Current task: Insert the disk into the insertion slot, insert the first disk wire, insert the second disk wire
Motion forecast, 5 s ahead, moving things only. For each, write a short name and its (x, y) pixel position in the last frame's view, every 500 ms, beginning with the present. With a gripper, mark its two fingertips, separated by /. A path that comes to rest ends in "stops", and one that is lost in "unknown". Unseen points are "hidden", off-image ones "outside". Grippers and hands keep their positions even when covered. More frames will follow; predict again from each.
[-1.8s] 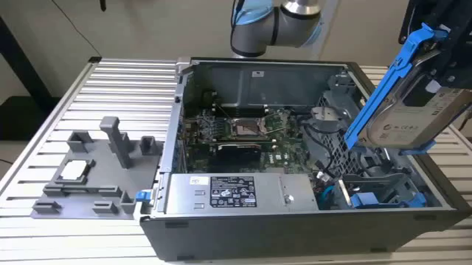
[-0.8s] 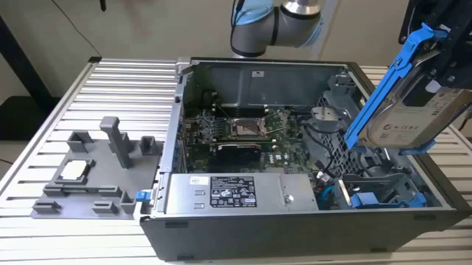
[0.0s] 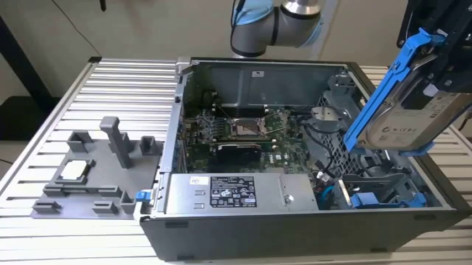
hard disk in blue caddy: (421, 99) (421, 105) (421, 111) (420, 117) (424, 123) (428, 129) (425, 133) (423, 137) (420, 141) (419, 143) (416, 145)
gripper: (399, 94)/(410, 106) (397, 98)/(408, 111) (396, 104)/(408, 117) (399, 111)/(410, 124) (402, 118)/(414, 133) (407, 122)/(419, 136) (407, 125)/(420, 139) (404, 129)/(416, 144) (401, 133)/(413, 147) (400, 137)/(411, 151) (398, 137)/(409, 152)

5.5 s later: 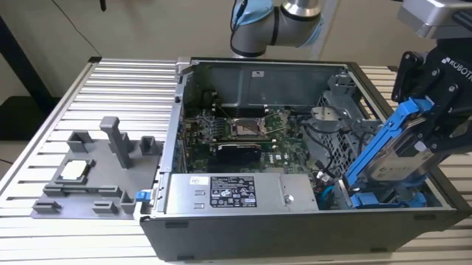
hard disk in blue caddy: (413, 147) (411, 149) (409, 151) (407, 153) (404, 155) (400, 158) (397, 162) (393, 166) (391, 168) (391, 169) (388, 174)
gripper: (395, 138)/(405, 152) (394, 140)/(404, 154) (392, 142)/(401, 156) (391, 145)/(400, 158) (389, 147)/(398, 161) (387, 150)/(396, 164) (384, 153)/(393, 167) (381, 157)/(389, 170) stops

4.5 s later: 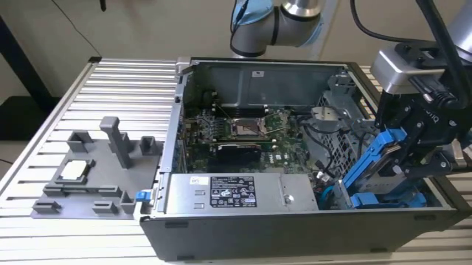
hard disk in blue caddy: (391, 169) (388, 174) (386, 176) (386, 175) (385, 176) (384, 178) (380, 182) (377, 186) (374, 190) (371, 194) (371, 194)
gripper: (379, 159)/(387, 172) (379, 158)/(388, 174) (376, 153)/(392, 178) (377, 155)/(391, 177) (379, 159)/(387, 173) (378, 160)/(386, 173) (378, 159)/(386, 173) (378, 156)/(389, 173) (384, 149)/(395, 167) (391, 148)/(404, 165) (395, 147)/(408, 165)

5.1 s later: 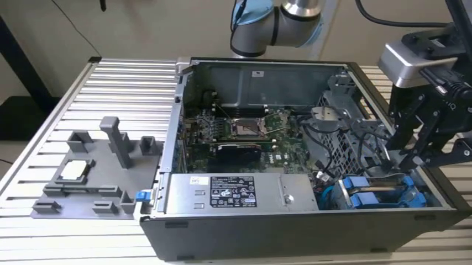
gripper: (395, 147)/(408, 165) (400, 146)/(414, 164) (408, 143)/(421, 160) (409, 140)/(423, 158) (407, 139)/(420, 155) (407, 139)/(419, 155) (406, 140)/(419, 157) stops

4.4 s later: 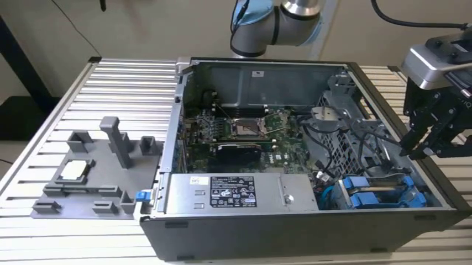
gripper: (408, 143)/(417, 155) (408, 143)/(417, 155) (408, 143)/(417, 155) (407, 144)/(416, 155) (407, 143)/(416, 155) (409, 146)/(413, 152) (409, 147)/(413, 152) (409, 147)/(413, 151) (409, 147)/(413, 152) (407, 147)/(411, 152) (404, 150)/(408, 155)

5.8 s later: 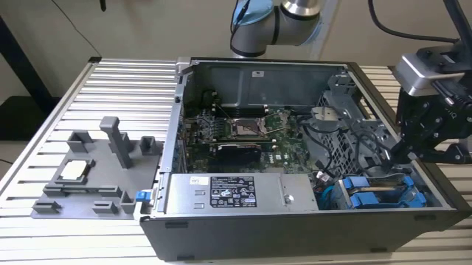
gripper: (398, 154)/(402, 159) (396, 156)/(399, 161) (395, 159)/(398, 164) (395, 162)/(398, 167) (395, 165)/(398, 170) stops

